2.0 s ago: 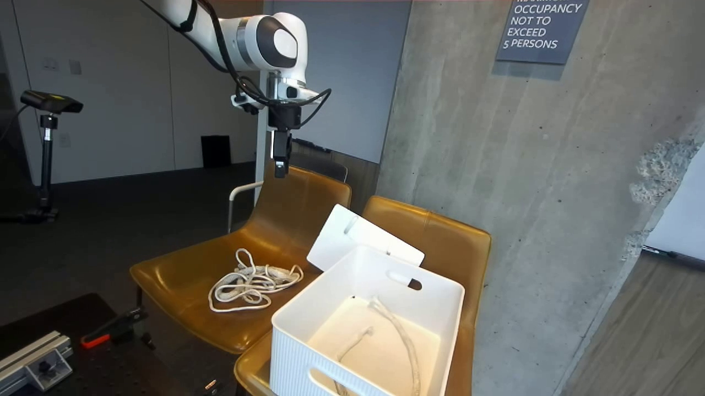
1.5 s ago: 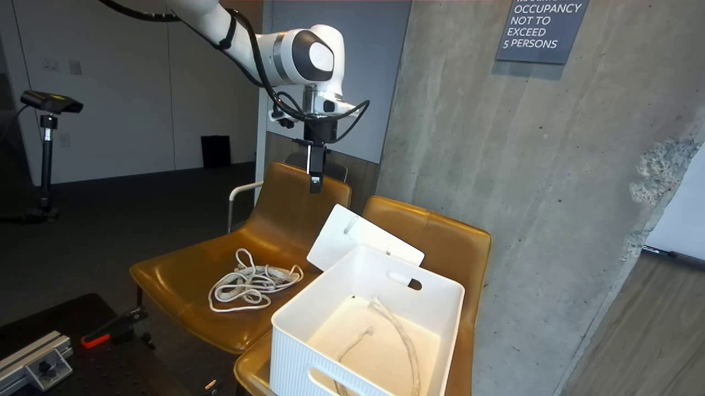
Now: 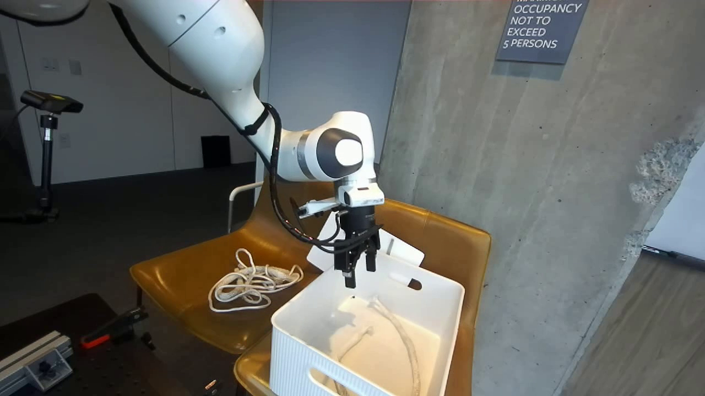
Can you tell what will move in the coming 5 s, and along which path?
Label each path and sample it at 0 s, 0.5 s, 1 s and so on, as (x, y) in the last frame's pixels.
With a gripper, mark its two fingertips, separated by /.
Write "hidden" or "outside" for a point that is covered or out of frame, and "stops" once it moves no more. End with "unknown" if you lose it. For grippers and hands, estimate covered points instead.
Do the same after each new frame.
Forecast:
gripper: (353, 286)/(371, 271) (367, 320)/(392, 304) (392, 322)/(418, 307) (398, 329)/(425, 313) (388, 347)/(416, 332) (384, 358)/(411, 344) (389, 361)/(405, 353) (399, 356)/(399, 356) (399, 346)/(400, 346) (402, 322)/(407, 319) (391, 337)/(412, 326)

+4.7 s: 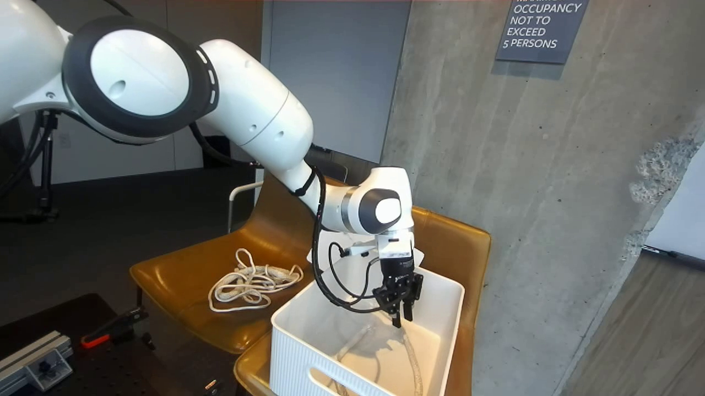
thick white rope: (383, 354) (383, 354) (383, 354) (383, 354) (387, 357) (392, 336) (391, 282) (368, 225) (314, 183) (273, 168) (253, 175)
gripper: (398, 325)/(409, 319) (390, 343)/(415, 330) (395, 360)/(422, 345) (401, 364)/(415, 356) (406, 357)/(409, 356) (403, 303)/(405, 302) (406, 228)/(408, 227) (364, 162)/(366, 160) (292, 125)/(294, 124) (218, 104)/(220, 103) (232, 107)/(235, 106)

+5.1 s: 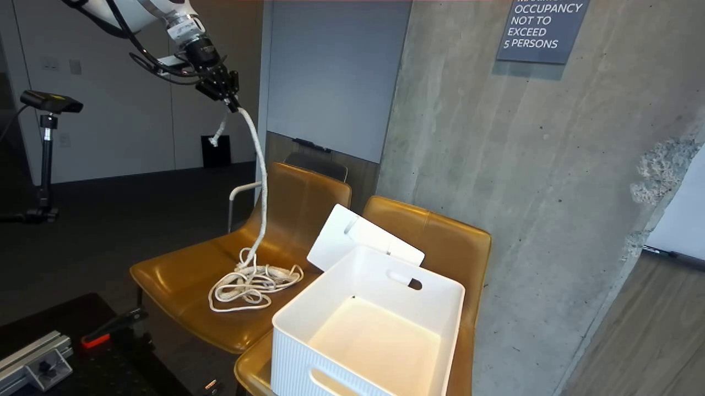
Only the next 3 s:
thick white rope: (250, 176) (245, 202) (239, 230) (252, 255) (261, 267) stops
gripper: (237, 109)/(239, 108) (226, 149)/(230, 148) (231, 185)/(234, 184) (252, 225)/(255, 224) (244, 219)/(260, 214) (222, 201)/(250, 194) (222, 190)/(246, 181)

